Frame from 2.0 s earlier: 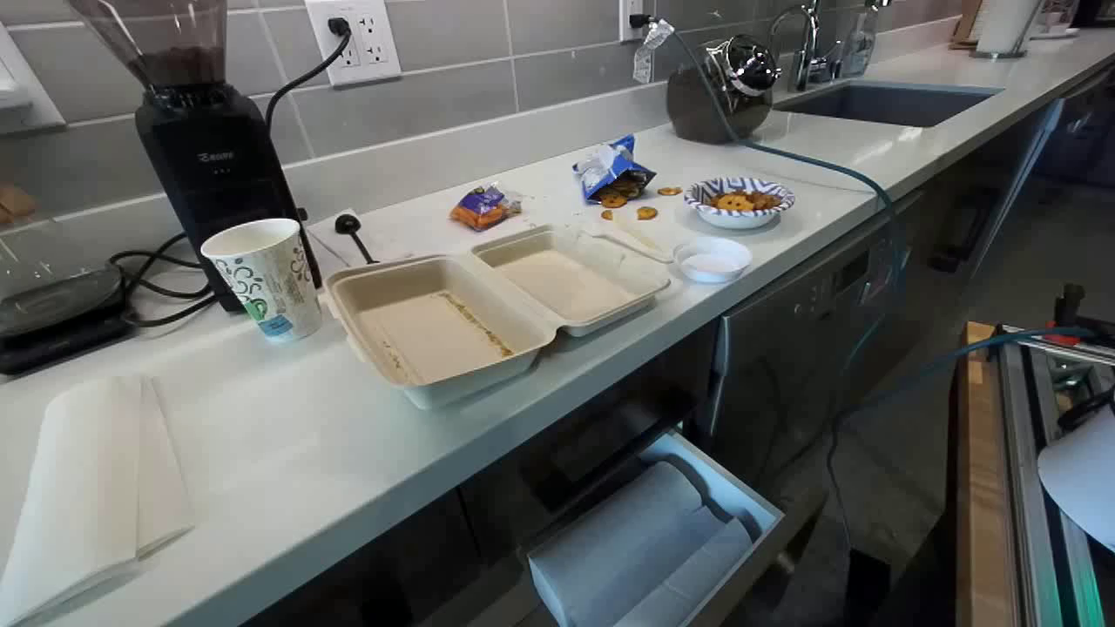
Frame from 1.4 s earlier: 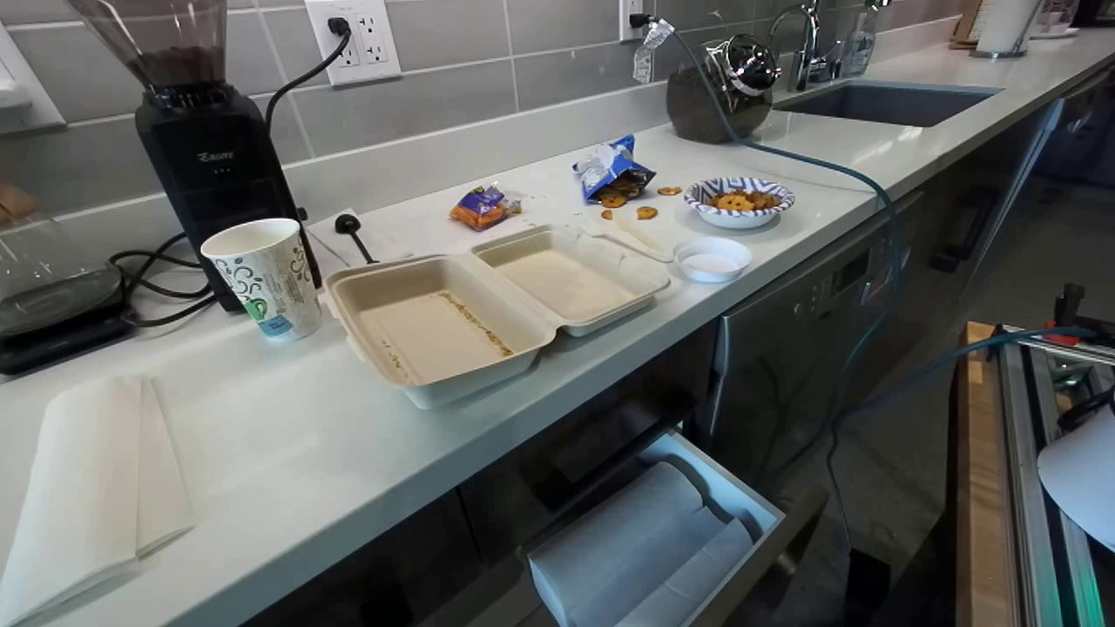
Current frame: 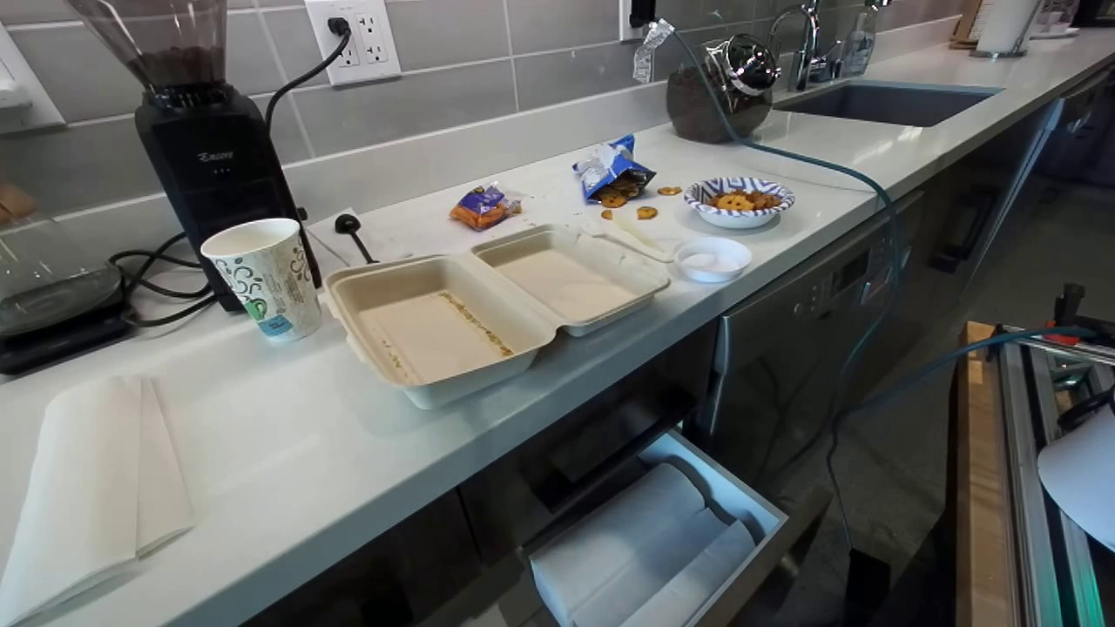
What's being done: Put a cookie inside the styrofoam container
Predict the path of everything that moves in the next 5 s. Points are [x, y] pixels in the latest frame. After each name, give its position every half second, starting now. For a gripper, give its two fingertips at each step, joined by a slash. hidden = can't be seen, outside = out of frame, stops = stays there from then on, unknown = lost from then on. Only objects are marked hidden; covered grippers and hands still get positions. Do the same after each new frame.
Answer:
gripper: outside/[647, 21] [753, 38]/[682, 59] [760, 49]/[688, 69] [763, 97]/[697, 110] [782, 123]/[720, 134] [791, 145]/[732, 161] [791, 149]/[732, 165] [790, 154]/[733, 175] [785, 162]/[731, 187] [781, 174]/[729, 201] [769, 177]/[717, 202]

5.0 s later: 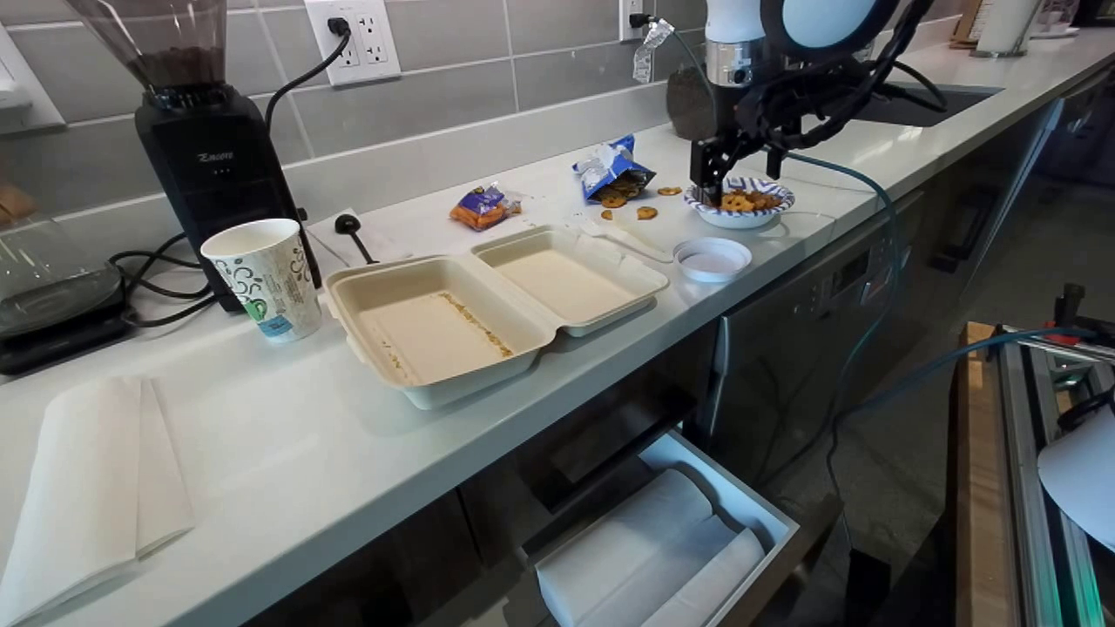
gripper: [769, 177]/[717, 202] [764, 175]/[713, 201] [764, 179]/[715, 204] [760, 185]/[715, 209] [757, 188]/[714, 211] [753, 191]/[714, 212] [747, 192]/[714, 210] stops

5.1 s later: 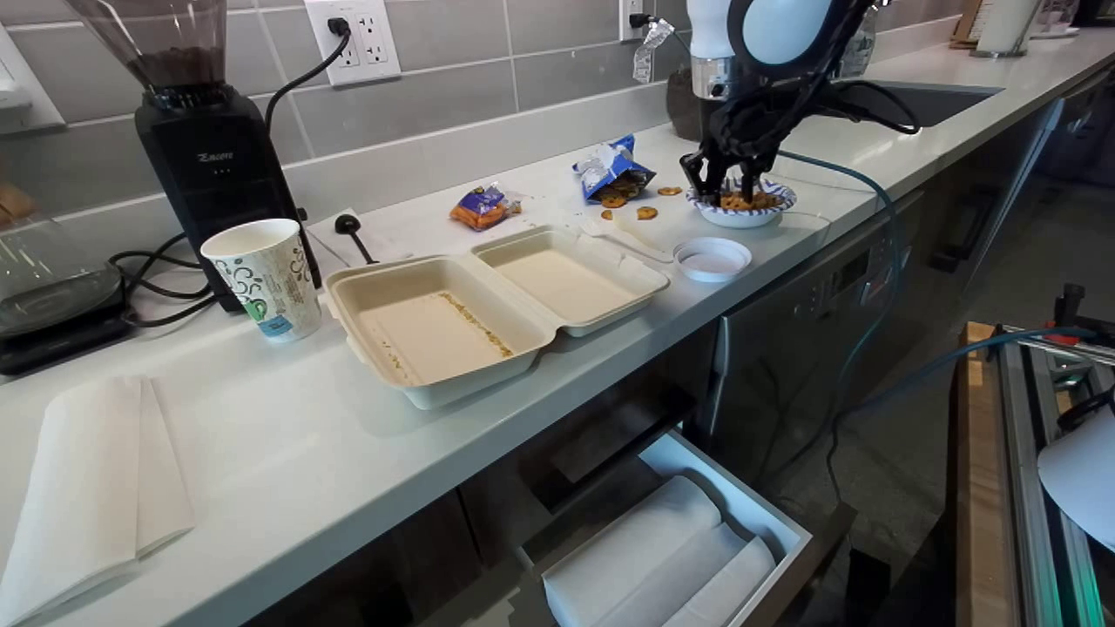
golden brown cookie: [735, 200] [735, 200] [735, 199] [734, 195] [733, 190] [731, 183] [726, 178] [718, 174] [706, 172] [688, 177] [670, 185]
gripper: [744, 199]/[717, 210] [744, 199]/[718, 210] [744, 196]/[717, 207] [743, 190]/[716, 200] [741, 183]/[714, 192] [739, 175]/[712, 184] [733, 170]/[706, 180] [726, 165]/[698, 176] [713, 163]/[685, 174] [693, 167]/[666, 179] [675, 175]/[648, 188]

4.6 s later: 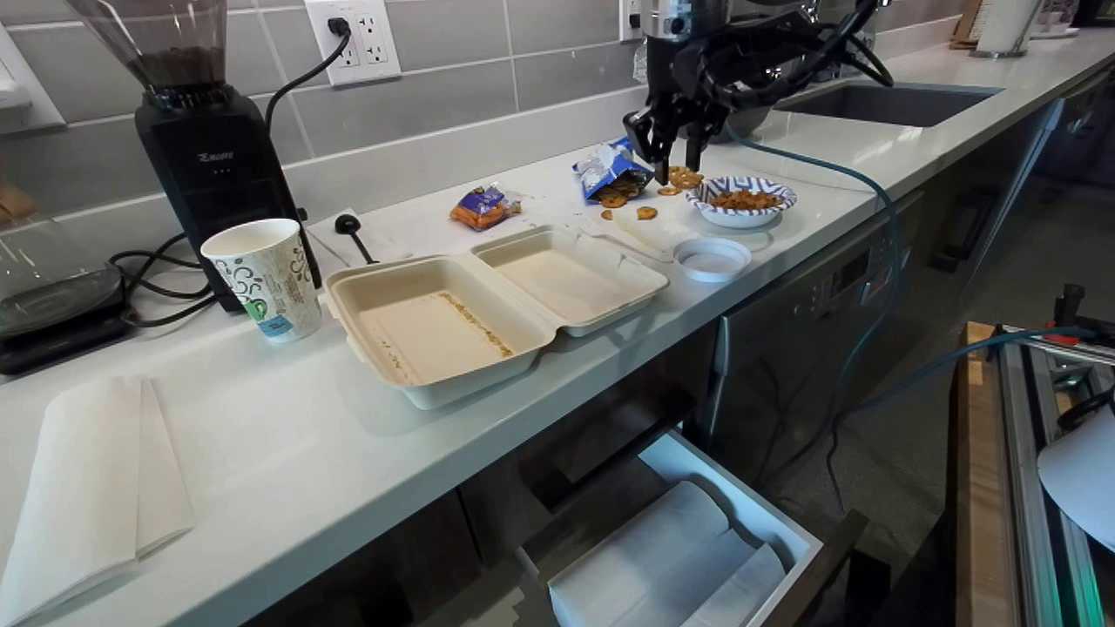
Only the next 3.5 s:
golden brown cookie: [685, 178] [667, 187] [653, 199] [640, 212] [621, 253] [603, 293] stops
gripper: [689, 168]/[662, 181] [671, 178]/[645, 192] [653, 189]/[628, 205] [641, 200]/[616, 218] [623, 206]/[597, 227] [604, 221]/[579, 242] [617, 201]/[568, 238] [680, 141]/[627, 173]

